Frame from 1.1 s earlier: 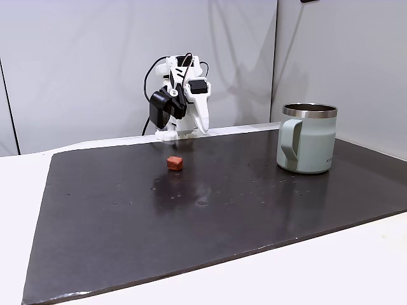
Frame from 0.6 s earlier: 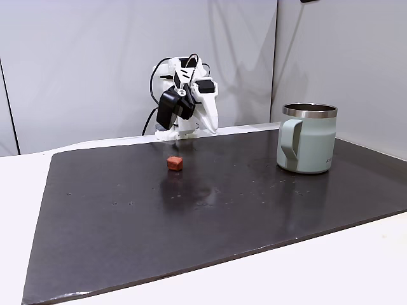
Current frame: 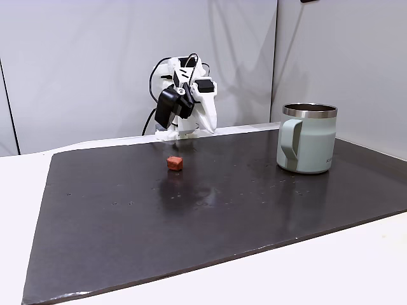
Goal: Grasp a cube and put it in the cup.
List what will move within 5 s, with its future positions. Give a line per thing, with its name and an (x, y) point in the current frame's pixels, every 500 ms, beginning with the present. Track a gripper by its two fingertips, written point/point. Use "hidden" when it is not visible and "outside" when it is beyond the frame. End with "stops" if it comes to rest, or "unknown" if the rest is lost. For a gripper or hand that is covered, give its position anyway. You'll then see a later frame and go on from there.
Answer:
gripper: (213, 134)/(213, 134) (209, 113)/(209, 113) (204, 94)/(204, 94) (189, 96)/(189, 96) (176, 123)/(176, 123) (177, 136)/(177, 136) (173, 140)/(162, 144) (176, 154)/(166, 162) (175, 166)/(165, 175) (175, 170)/(169, 176) (175, 167)/(172, 170)

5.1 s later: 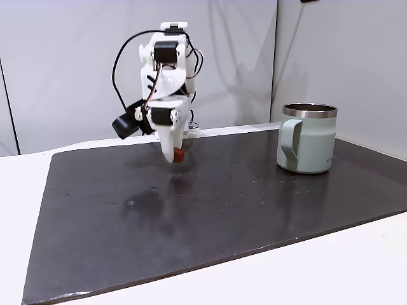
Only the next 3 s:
small red cube: (176, 155) (185, 104) (220, 92) (263, 91) (306, 89) hidden hidden
gripper: (176, 161)/(173, 163) (183, 110)/(180, 110) (218, 70)/(218, 67) (270, 67)/(271, 64) (309, 89)/(313, 87) (312, 95)/(318, 92) (310, 99)/(326, 91)

